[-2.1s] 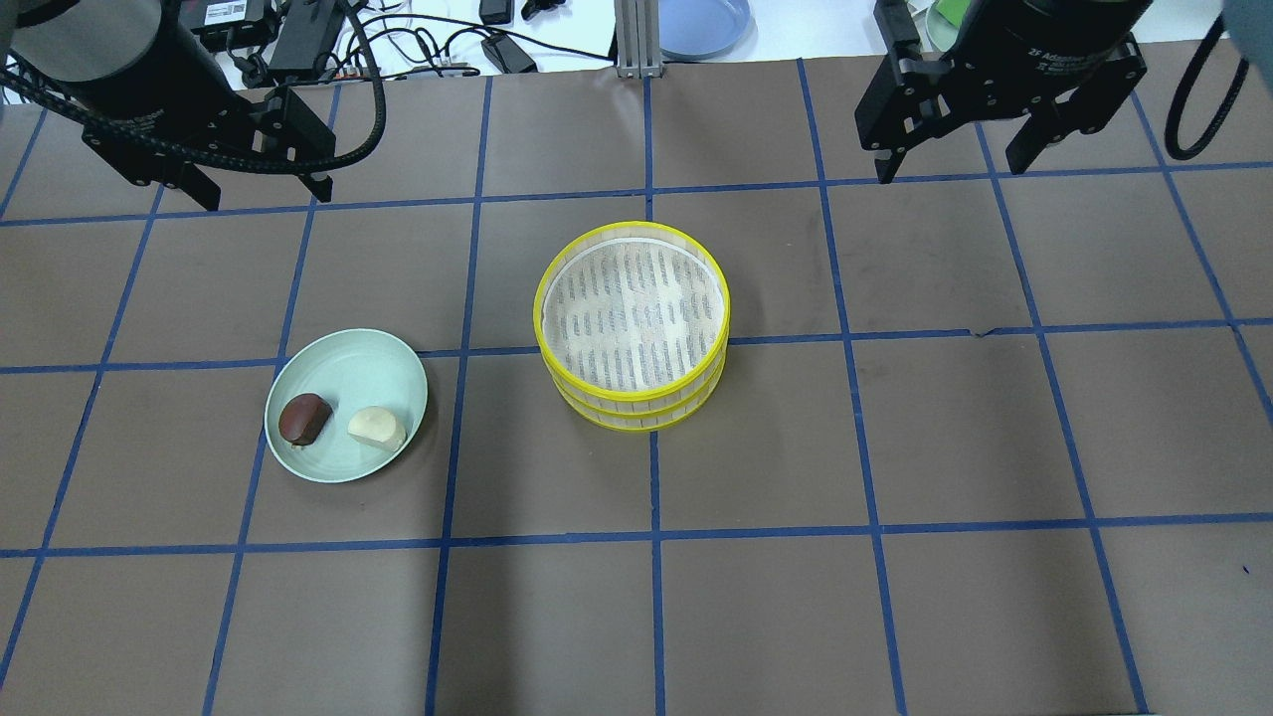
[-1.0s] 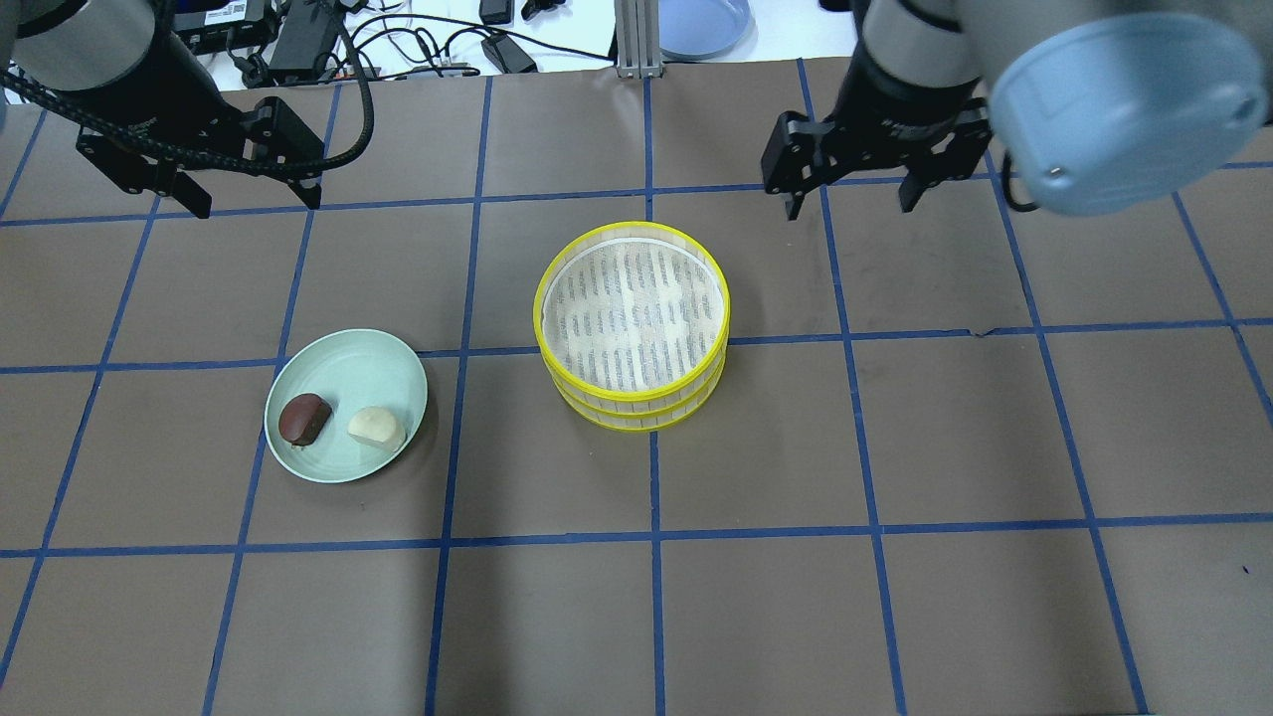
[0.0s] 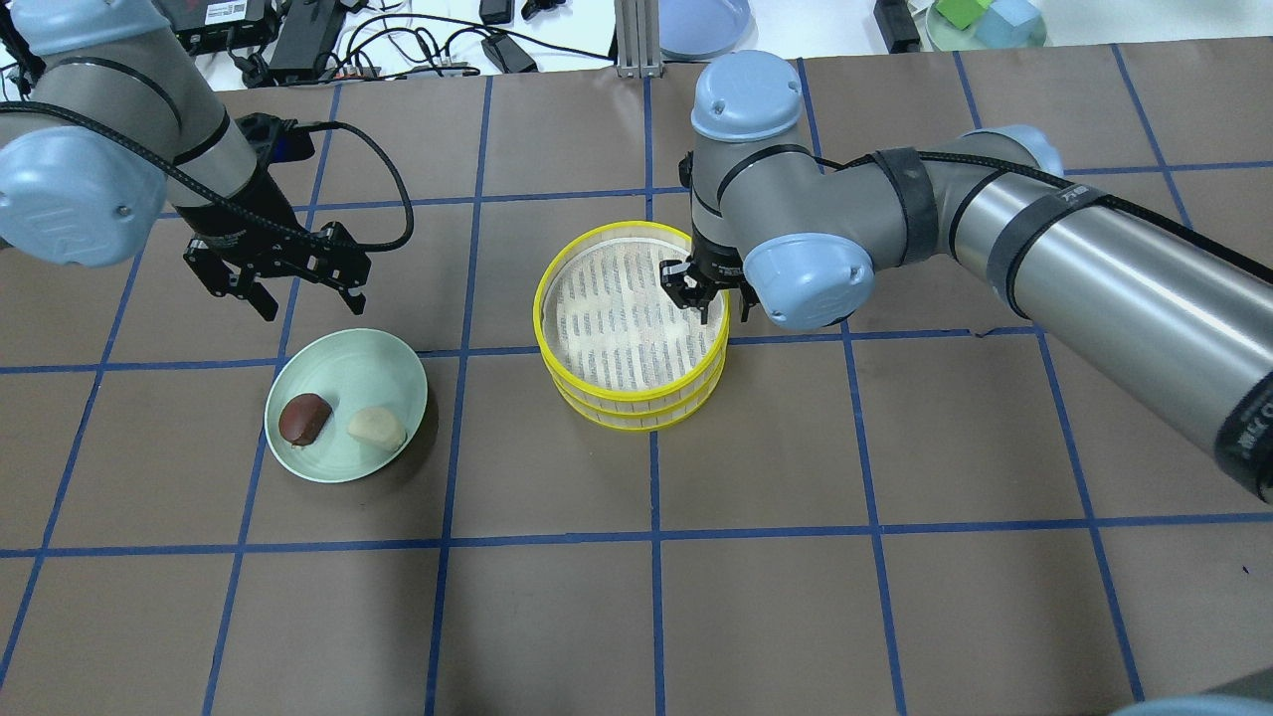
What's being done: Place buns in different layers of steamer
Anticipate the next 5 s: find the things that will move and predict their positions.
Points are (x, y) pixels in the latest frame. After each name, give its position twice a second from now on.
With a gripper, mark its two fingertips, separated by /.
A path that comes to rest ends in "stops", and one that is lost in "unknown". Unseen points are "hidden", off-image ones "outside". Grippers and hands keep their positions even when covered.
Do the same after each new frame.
yellow-rimmed steamer tray: (633, 316) (650, 305) (730, 265) (802, 271) (874, 276) (925, 281) (926, 282) (926, 283) (928, 283) (934, 275) (808, 281)
white bun: (376, 426) (376, 426) (375, 425) (366, 412) (357, 399) (375, 381) (461, 350) (547, 319) (622, 297) (667, 298) hidden
robot's left gripper: (278, 316)/(359, 309) (316, 377)/(390, 369) (339, 410)/(408, 402) (356, 430)/(412, 423) (361, 431)/(375, 428) (333, 364)/(342, 362) (394, 295)/(400, 293) (533, 276)/(538, 272) (603, 302)/(616, 293) (537, 294)/(599, 257) (361, 282)/(434, 267)
robot's right gripper: (700, 316)/(749, 313) (738, 297)/(745, 297) (853, 247)/(862, 246) (1024, 253)/(1035, 252) (1055, 265)/(1066, 265) (1057, 264)/(1068, 264) (1057, 264)/(1068, 263) (1059, 266)/(1069, 265) (1059, 269)/(1070, 268) (1062, 260)/(1073, 259) (923, 242)/(932, 241)

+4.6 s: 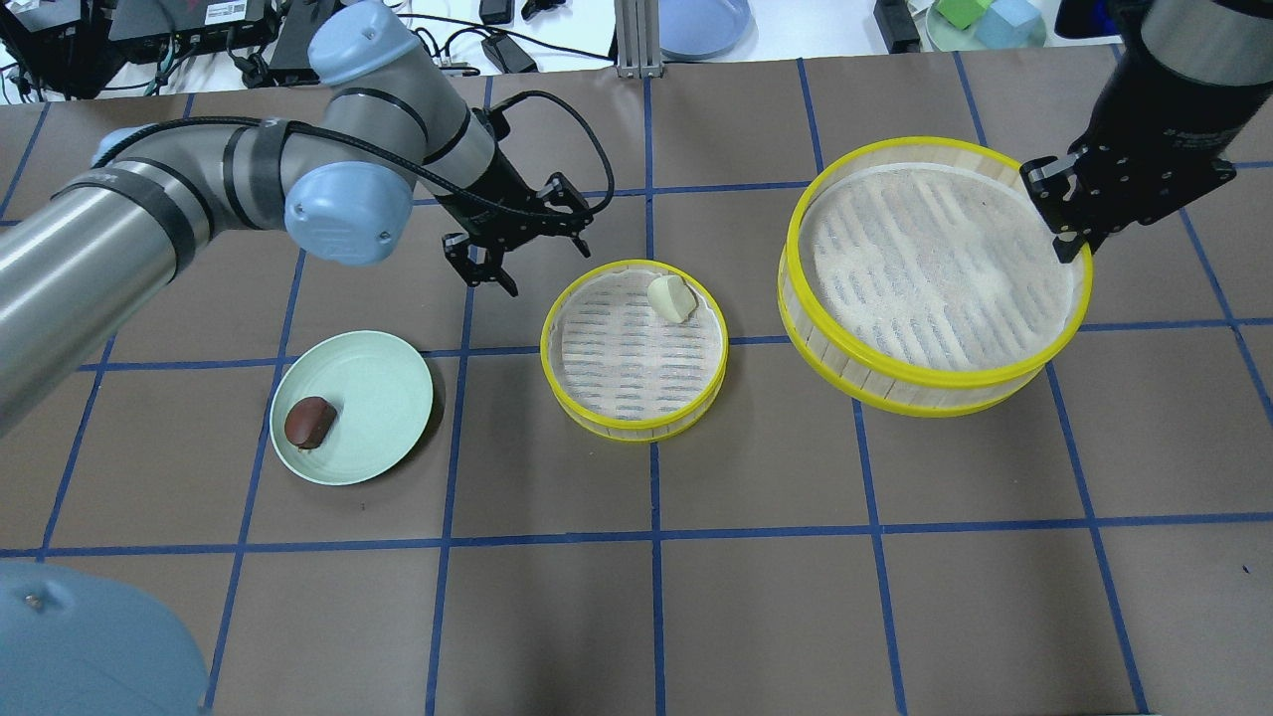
yellow-rimmed steamer tray: (935, 274) (789, 282) (651, 290) (631, 310) (626, 321) (620, 320) (618, 314) (626, 322) stops
brown bun: (308, 422) (308, 422) (308, 422) (308, 422) (311, 422) (314, 411) (313, 367) (320, 312) (401, 273) (494, 259) (540, 270)
robot's left gripper: (517, 290)/(582, 254) (341, 286)/(415, 274) (270, 350)/(340, 355) (262, 394)/(329, 405) (276, 401)/(338, 412) (316, 414)/(330, 416) (305, 360)/(314, 360) (314, 307)/(321, 305) (388, 269)/(395, 265) (491, 251)/(496, 245) (547, 264)/(552, 258)
robot's right gripper: (1060, 255)/(1071, 254) (892, 246)/(901, 245) (750, 277)/(757, 276) (725, 306)/(732, 306) (721, 319)/(728, 319) (713, 305)/(720, 304) stops

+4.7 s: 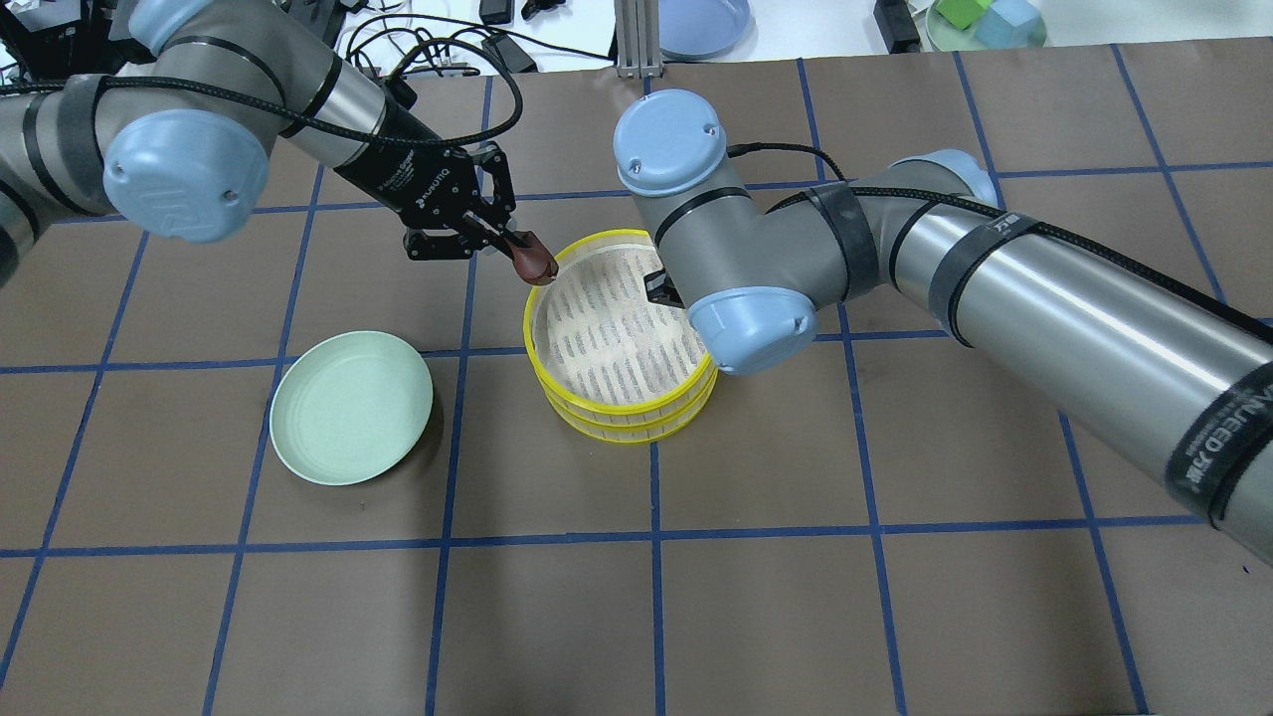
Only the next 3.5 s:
brown bun: (531, 257) (546, 279) (561, 301) (573, 318) stops
robot's left gripper: (519, 254)/(524, 249) (563, 274)/(568, 268) (574, 306)/(602, 273) (492, 276)/(555, 223) (341, 246)/(426, 229) (221, 227)/(322, 237) stops
robot's right gripper: (714, 305)/(721, 304) (719, 308)/(727, 306) (743, 239)/(825, 221) (840, 206)/(957, 191) (851, 215)/(973, 200) (849, 203)/(971, 189) stops

